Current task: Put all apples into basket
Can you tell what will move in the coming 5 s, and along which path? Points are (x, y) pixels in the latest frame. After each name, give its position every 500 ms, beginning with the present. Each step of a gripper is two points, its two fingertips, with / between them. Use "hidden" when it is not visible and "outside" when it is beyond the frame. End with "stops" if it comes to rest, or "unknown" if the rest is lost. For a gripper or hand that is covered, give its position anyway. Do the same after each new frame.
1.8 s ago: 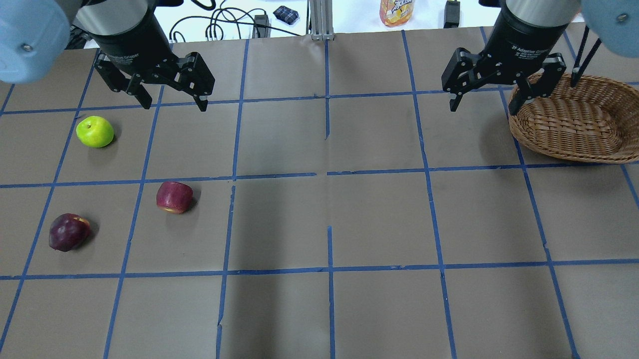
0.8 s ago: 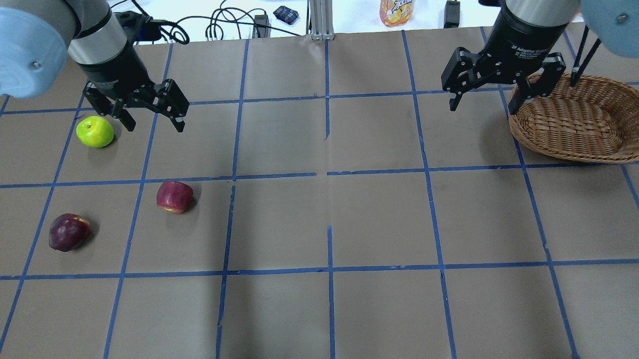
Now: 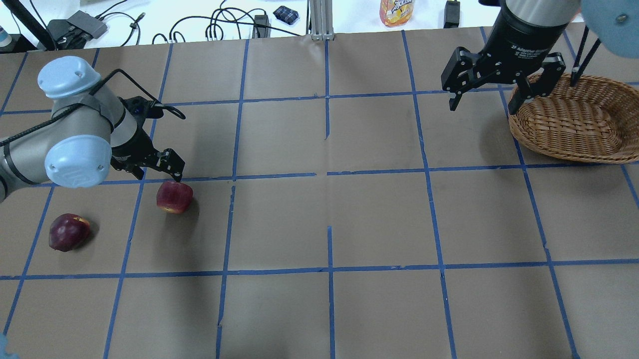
red apple: (175, 197) (175, 197) (174, 194) (225, 181) (316, 185) (332, 184) (339, 183) stops
robot's left gripper: (142, 174)/(177, 176) (153, 193)/(187, 194) (159, 193)/(189, 194) (214, 180)/(244, 176) (306, 186)/(336, 178) (322, 187)/(352, 181) (298, 165)/(335, 158) (190, 141)/(231, 142) (103, 162)/(138, 171) (40, 184)/(68, 199) (28, 204)/(56, 217)
robot's right gripper: (454, 107)/(508, 111) (454, 107)/(508, 111) (454, 107)/(508, 111) (454, 107)/(508, 111) (460, 104)/(514, 108) (464, 98)/(517, 102) (458, 104)/(508, 108) (434, 107)/(479, 111) (365, 133)/(407, 136) (343, 159)/(382, 161) (333, 164)/(371, 165)

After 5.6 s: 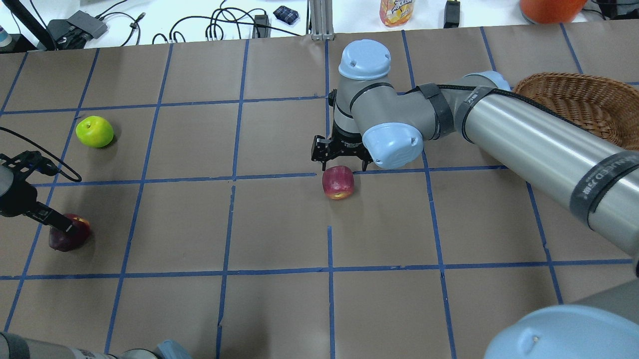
red apple: (338, 182) (338, 182) (338, 182) (339, 180) (355, 161) (448, 122) (548, 99) (595, 98) (620, 109) (618, 116) (614, 105)
dark purple apple: (70, 232) (69, 231) (68, 224) (77, 207) (127, 188) (222, 174) (292, 162) (322, 163) (334, 155) (352, 157) (348, 160)
robot's left gripper: (45, 219)/(72, 230) (57, 225)/(82, 236) (58, 214)/(82, 224) (65, 187)/(93, 198) (107, 181)/(139, 188) (217, 170)/(250, 168) (279, 156)/(311, 152) (307, 161)/(337, 156) (309, 150)/(343, 142) (240, 126)/(278, 121) (111, 118)/(150, 120)
robot's right gripper: (326, 168)/(363, 169) (325, 172)/(361, 173) (323, 178)/(359, 179) (326, 180)/(355, 181) (334, 161)/(365, 162) (423, 115)/(455, 113) (534, 98)/(567, 93) (577, 95)/(612, 90) (608, 108)/outside (608, 111)/outside (599, 103)/outside

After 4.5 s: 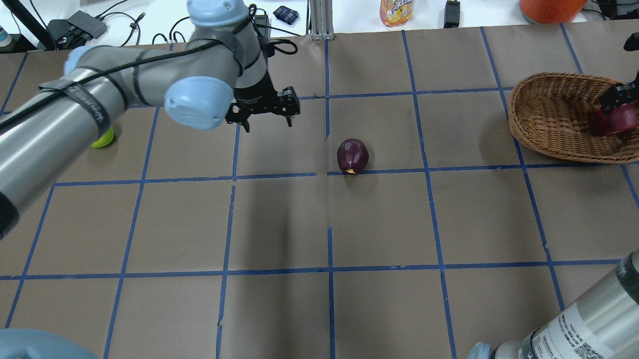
dark purple apple: (352, 157) (348, 160) (346, 161) (345, 161) (345, 161) (345, 161) (346, 158) (350, 151) (353, 143) (386, 124) (475, 92)
green apple: (95, 132) (95, 132) (95, 132) (95, 132) (94, 125) (93, 119) (105, 117) (146, 127) (187, 136) (238, 146) (299, 153)
robot's left gripper: (246, 127)/(284, 122) (116, 118)/(155, 120) (62, 120)/(98, 125) (64, 124)/(97, 127) (72, 128)/(103, 131) (82, 128)/(110, 131) (89, 104)/(119, 109) (149, 116)/(180, 118) (176, 137)/(209, 135) (223, 147)/(256, 142) (292, 158)/(324, 149)
robot's right gripper: (608, 111)/outside (601, 104)/outside (509, 86)/(551, 85) (409, 93)/(448, 99) (365, 110)/(402, 121) (333, 140)/(368, 148) (326, 149)/(361, 156) (328, 155)/(362, 162) (331, 155)/(361, 161) (360, 116)/(393, 123) (462, 86)/(500, 86)

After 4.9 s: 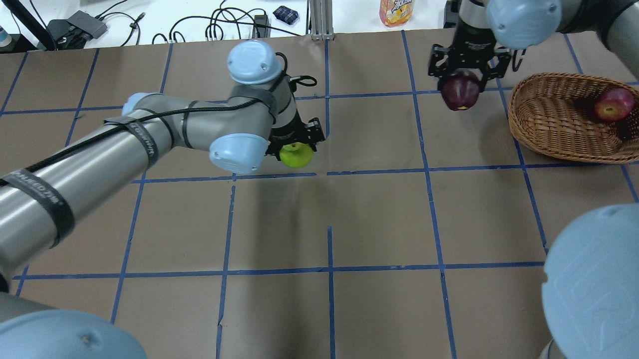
dark purple apple: (460, 91) (523, 95) (586, 99) (598, 111) (588, 122) (591, 125) (595, 126) (595, 126) hidden (595, 126) (595, 126)
green apple: (296, 153) (310, 155) (325, 157) stops
robot's left gripper: (277, 154)/(309, 146) (311, 164)/(342, 154) (307, 140)/(342, 132) (250, 95)/(293, 92) (164, 92)/(211, 96) (136, 115)/(186, 116) (135, 115)/(186, 114) (135, 115)/(186, 114) (135, 113)/(186, 112) stops
robot's right gripper: (437, 89)/(475, 91) (532, 85)/(572, 81) (576, 96)/(615, 90) (582, 110)/(619, 107) (581, 113)/(618, 111) (583, 95)/(626, 92) (481, 74)/(523, 79) (370, 98)/(409, 107) (324, 121)/(358, 132) (311, 135)/(345, 145) (309, 147)/(342, 156)

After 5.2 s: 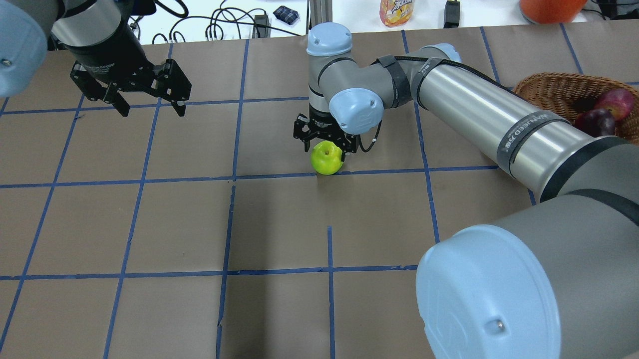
green apple: (327, 158) (327, 156) (331, 144) (392, 97) (489, 90) (558, 91) (574, 102) (560, 115) stops
robot's right gripper: (309, 150)/(343, 159) (312, 157)/(344, 166) (313, 144)/(343, 153) (374, 96)/(407, 106) (482, 80)/(520, 83) (550, 94)/(589, 95) (557, 103)/(594, 104) (568, 87)/(613, 88) (544, 78)/(600, 78) (469, 116)/(528, 115) (461, 127)/(518, 129)

